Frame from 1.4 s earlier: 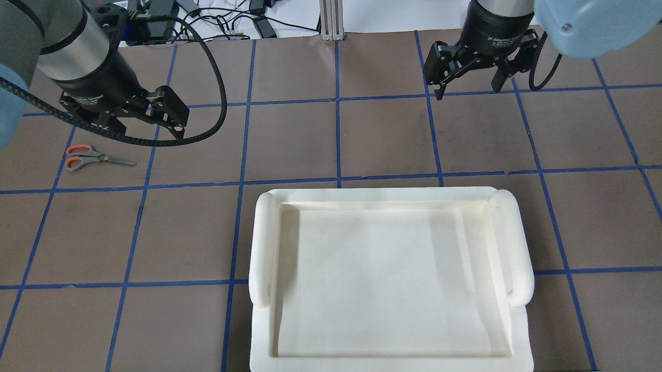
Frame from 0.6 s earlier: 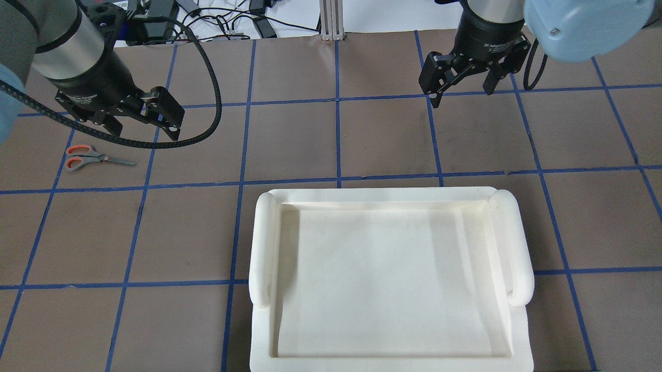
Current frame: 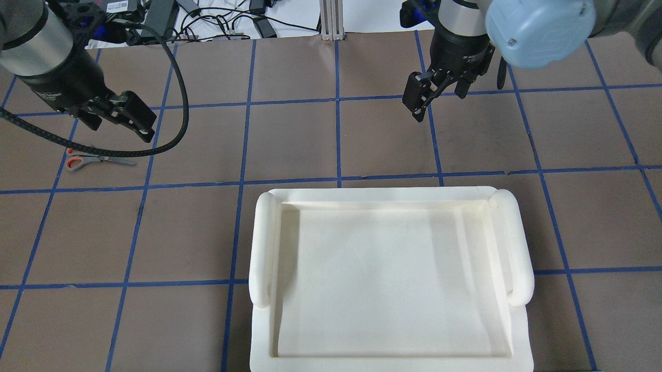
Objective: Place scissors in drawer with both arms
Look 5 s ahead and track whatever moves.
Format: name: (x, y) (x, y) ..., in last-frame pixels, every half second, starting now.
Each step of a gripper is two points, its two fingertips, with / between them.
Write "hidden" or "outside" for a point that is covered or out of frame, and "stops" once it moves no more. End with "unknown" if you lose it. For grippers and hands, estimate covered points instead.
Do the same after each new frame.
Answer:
orange-handled scissors: (96, 158) (96, 158) (96, 158) (96, 158) (96, 158) (96, 158) (96, 158) (96, 158) (96, 158) (96, 155) (91, 144)
robot's left gripper: (86, 127)/(132, 141) (45, 134)/(71, 160) (41, 137)/(52, 167) (58, 136)/(62, 167) (77, 135)/(71, 167) (96, 138)/(85, 168) (103, 139)/(91, 168) (107, 143)/(95, 171) (108, 145)/(96, 170) (105, 152)/(100, 163) (103, 144)/(98, 154)
robot's right gripper: (411, 121)/(446, 98) (398, 135)/(423, 106) (388, 155)/(410, 126) (388, 166)/(404, 135) (388, 173)/(384, 140) (380, 188)/(372, 157) (373, 197)/(365, 167) (371, 203)/(364, 173) (372, 205)/(365, 177) (371, 202)/(364, 173) (368, 194)/(361, 166)

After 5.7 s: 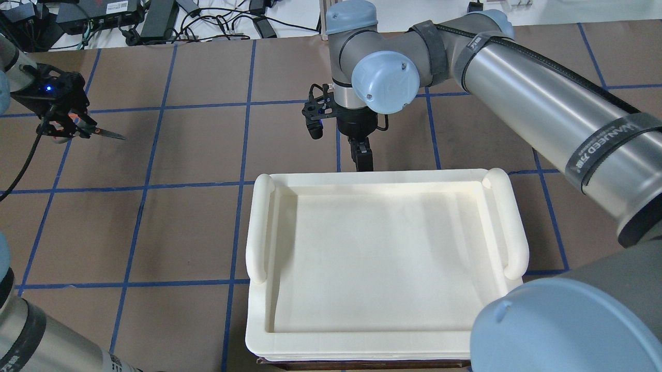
orange-handled scissors: (85, 129) (95, 123) (97, 122) (98, 122) (100, 122) (101, 123) (102, 123) (102, 124) (102, 124) (108, 123) (150, 119)
wooden drawer with white handle: hidden hidden hidden hidden (368, 205) (366, 196) (365, 191) stops
cabinet with white tray top: (387, 265) (385, 257) (386, 262) (388, 267) (389, 269) (388, 267) (390, 272) (391, 277) stops
robot's left gripper: (95, 123)/(90, 134) (105, 116)/(99, 127) (105, 116)/(99, 128) (105, 117)/(99, 128) (105, 117)/(99, 128) (106, 118)/(101, 129) (107, 119)/(102, 130) (108, 119)/(102, 131) (108, 120)/(102, 131) (114, 119)/(109, 130) (153, 114)/(148, 125)
robot's right gripper: (364, 184)/(357, 157) (362, 177)/(356, 151) (363, 168)/(357, 141) (361, 159)/(355, 132) (363, 150)/(357, 123) (359, 144)/(354, 116) (357, 139)/(352, 111) (359, 135)/(354, 107) (359, 135)/(355, 106) (360, 120)/(363, 89) (407, 99)/(418, 62)

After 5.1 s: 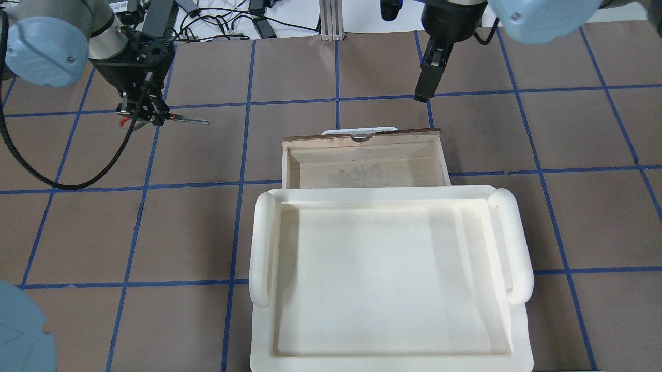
orange-handled scissors: (161, 118) (216, 135) (270, 153) (313, 167) (321, 171) (328, 176) (328, 182) stops
robot's left gripper: (168, 112)/(163, 124) (231, 115)/(227, 127) (286, 142)/(282, 155) (320, 163)/(316, 176) (335, 170)/(331, 183) (339, 171)/(335, 184) (339, 168)/(335, 187) (328, 137)/(327, 171) (268, 103)/(289, 132) (179, 99)/(224, 113) (136, 103)/(185, 107)
robot's right gripper: (420, 98)/(433, 60) (443, 107)/(478, 70) (456, 115)/(497, 83) (458, 114)/(514, 96) (457, 108)/(520, 103) (469, 106)/(534, 101) (465, 101)/(529, 97) stops

